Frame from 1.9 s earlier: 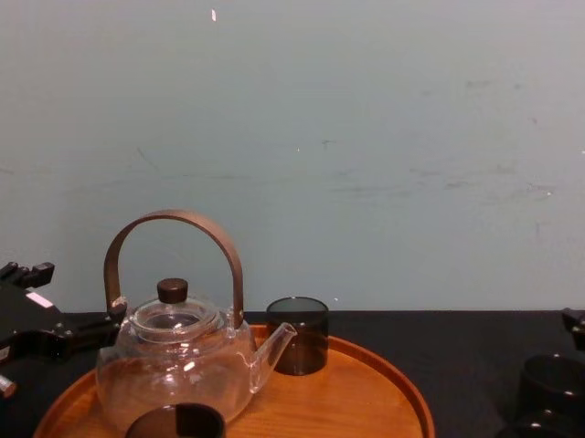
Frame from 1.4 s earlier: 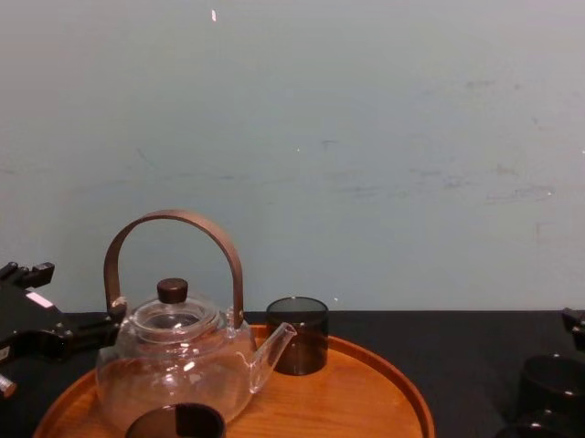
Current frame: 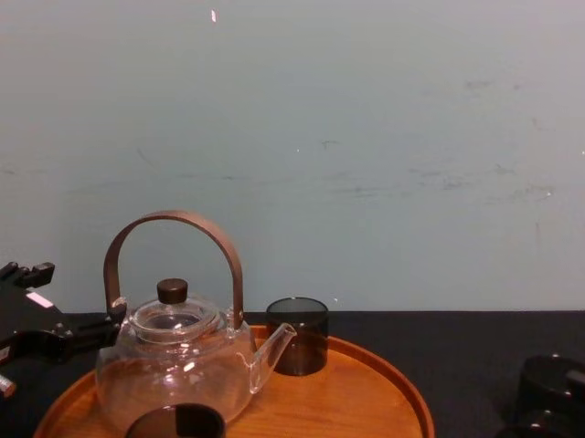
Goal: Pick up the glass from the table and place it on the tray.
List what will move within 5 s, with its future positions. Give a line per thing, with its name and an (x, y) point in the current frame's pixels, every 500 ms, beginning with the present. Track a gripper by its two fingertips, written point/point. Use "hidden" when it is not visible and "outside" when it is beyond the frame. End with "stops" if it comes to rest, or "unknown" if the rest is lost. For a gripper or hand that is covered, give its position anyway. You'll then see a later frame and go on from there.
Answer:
right gripper: (569, 379)/(583, 350) (578, 401)/(583, 371) outside outside outside outside outside outside outside outside outside

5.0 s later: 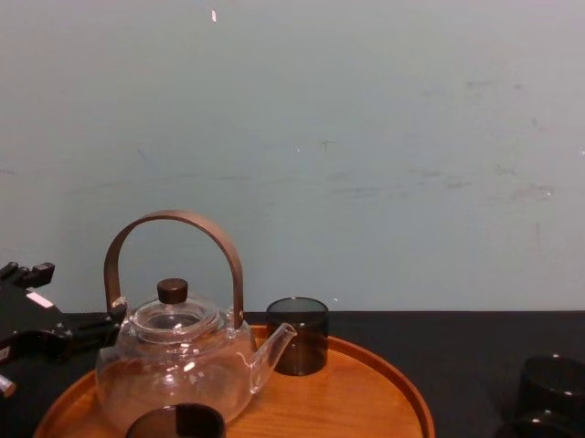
smoky glass cup: (540, 431) (538, 429) (536, 428) (535, 427) (537, 427) (526, 420) (457, 411) (389, 401) (356, 406) (332, 414) (312, 421)
right gripper: outside outside outside outside outside (475, 436)/(534, 431) (410, 436)/(468, 411) (344, 434)/(402, 391) (313, 435)/(370, 398) (290, 436)/(348, 411) (272, 436)/(330, 422)

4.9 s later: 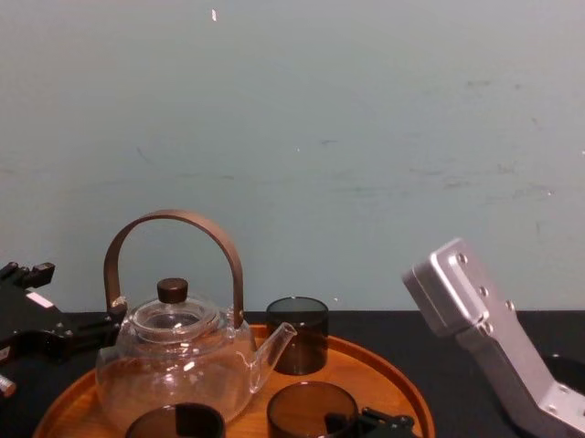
right gripper: (272, 436)/(330, 422) (269, 436)/(331, 423) (266, 436)/(331, 425) (263, 436)/(332, 427) (289, 436)/(354, 425) (309, 436)/(371, 423) outside outside outside (561, 415)/(583, 386) (533, 406)/(583, 378)

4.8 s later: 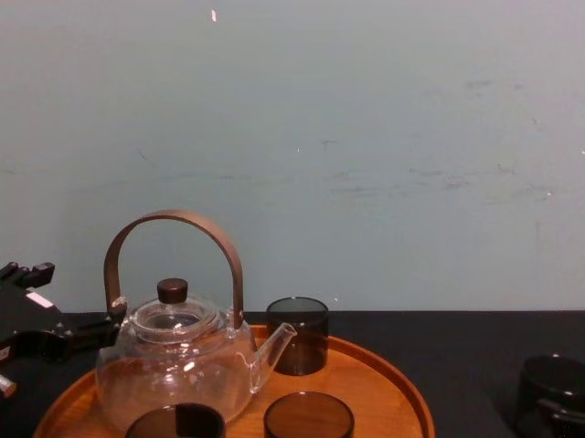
smoky glass cup: (554, 399) (554, 398) (548, 394) (548, 394) (549, 394) (545, 390) (532, 378) (485, 369) (435, 359) (399, 351) (372, 351)
right gripper: (541, 408)/(583, 380) (520, 402)/(581, 376) (508, 401)/(569, 376) (511, 400)/(569, 376) (512, 400)/(569, 376) (507, 395)/(564, 371) (492, 380)/(549, 356) (444, 371)/(500, 345) (396, 364)/(449, 336) (360, 358)/(412, 329) (335, 361)/(385, 330)

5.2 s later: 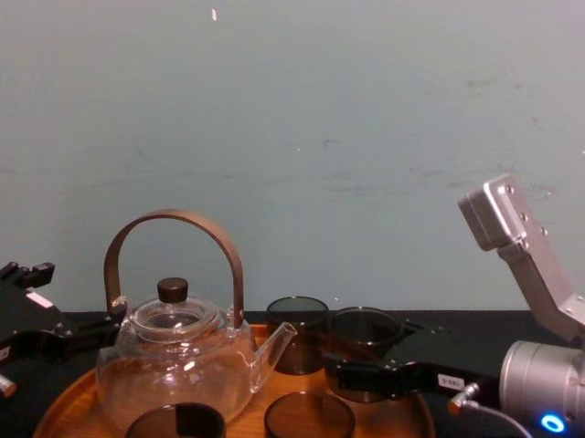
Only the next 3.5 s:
smoky glass cup: (364, 354) (360, 362) (357, 370) (353, 375) (350, 378) (347, 381) stops
right gripper: (327, 365)/(377, 332) (324, 371)/(373, 338) (320, 377)/(370, 344) (322, 386)/(371, 351) (331, 400)/(380, 361) (340, 414)/(389, 370) (408, 392)/(464, 354) (504, 363)/(554, 333)

